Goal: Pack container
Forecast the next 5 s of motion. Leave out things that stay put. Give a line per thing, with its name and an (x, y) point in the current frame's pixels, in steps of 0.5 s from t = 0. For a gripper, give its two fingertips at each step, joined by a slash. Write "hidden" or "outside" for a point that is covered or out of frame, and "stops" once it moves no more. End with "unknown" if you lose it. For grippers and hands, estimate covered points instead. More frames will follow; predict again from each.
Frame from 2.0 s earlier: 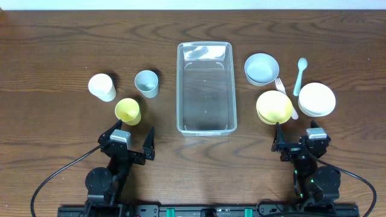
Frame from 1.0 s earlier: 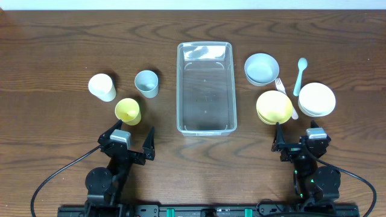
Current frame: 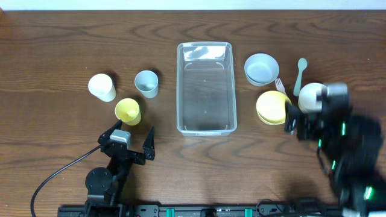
light blue bowl: (261, 69) (261, 69) (261, 69) (261, 69) (262, 70) (260, 69) (248, 56) (221, 45) (202, 59) (201, 65) (204, 68)
robot's right gripper: (286, 102)/(323, 99) (260, 78)/(289, 77) (268, 70)/(292, 69) (269, 79)/(288, 81) (274, 76)/(280, 77) (276, 75)/(276, 75) (276, 48)/(276, 48) (226, 40)/(226, 40) (218, 55)/(218, 55) (214, 61)/(218, 61) (211, 65)/(220, 64)

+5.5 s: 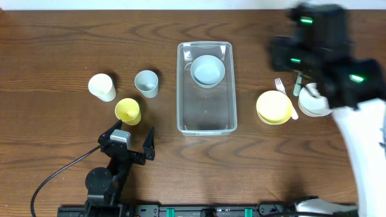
white bowl: (317, 99) (317, 99) (317, 99) (315, 100) (309, 103) (311, 85) (274, 52) (220, 51) (211, 58) (209, 66) (208, 69)
robot's right gripper: (272, 47)/(290, 48) (328, 88)/(339, 97) (322, 110)/(330, 118) (321, 109)/(328, 117) (318, 116)/(319, 118) (319, 108)/(319, 108) (296, 50)/(296, 50) (234, 52)/(234, 52) (226, 59)/(226, 59) (216, 59)/(227, 63) (221, 62)/(244, 69)

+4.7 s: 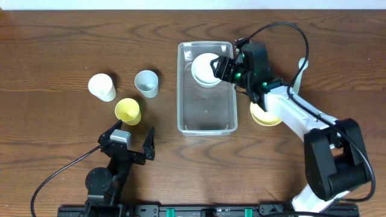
yellow bowl: (268, 109) (268, 109) (268, 109) (267, 112) (264, 110) (252, 91) (237, 65) (221, 46) (211, 57) (209, 69) (209, 69)
robot's right gripper: (212, 62)/(225, 67) (252, 67)/(280, 79) (271, 105)/(290, 117) (272, 121)/(281, 127) (276, 120)/(276, 121) (283, 86)/(283, 86) (253, 49)/(254, 50) (234, 48)/(234, 48) (221, 57)/(226, 59) (214, 59)/(226, 63) (280, 49)/(295, 58)

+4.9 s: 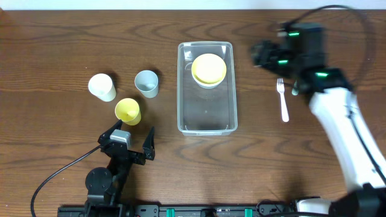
light blue spoon: (300, 77) (300, 77) (300, 77) (300, 77) (300, 77) (298, 74) (294, 70) (290, 59) (241, 51) (212, 57) (203, 63)
robot's right gripper: (256, 48)/(270, 55) (293, 61)/(307, 71) (305, 71)/(317, 81) (301, 67)/(312, 76) (301, 62)/(308, 68) (299, 61)/(302, 63) (299, 61)/(299, 62) (291, 45)/(291, 45) (227, 32)/(227, 32) (208, 42)/(209, 42) (196, 46)/(196, 46)

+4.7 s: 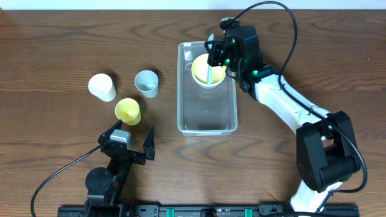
light blue spoon: (210, 60) (198, 66) (190, 83) (188, 88) stops
white fork: hidden (280, 100) (280, 100) (280, 100) (280, 100) (280, 100) (280, 100) (280, 100) (278, 101) (272, 100) (264, 95)
robot's right gripper: (206, 44)/(207, 44) (189, 49)/(189, 49) (181, 53)/(193, 53) (180, 60)/(195, 60) (257, 56)/(279, 62) (269, 88)/(288, 93) (281, 102)/(298, 105) (273, 99)/(289, 102) (274, 97)/(280, 98) (271, 96)/(273, 97) (263, 94)/(265, 94)

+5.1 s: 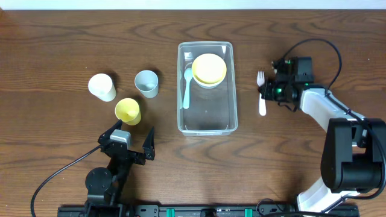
white fork: (262, 93) (258, 64) (219, 60) (203, 101) (212, 103) stops
robot's right gripper: (261, 89)/(262, 89) (256, 59)/(257, 59) (215, 50)/(218, 49) (192, 55)/(196, 54) (188, 69)/(194, 69) (197, 91)/(206, 90) (209, 103)/(219, 98) (210, 106)/(222, 99) (207, 108)/(218, 100) (202, 93)/(213, 86) (202, 98)/(214, 87)

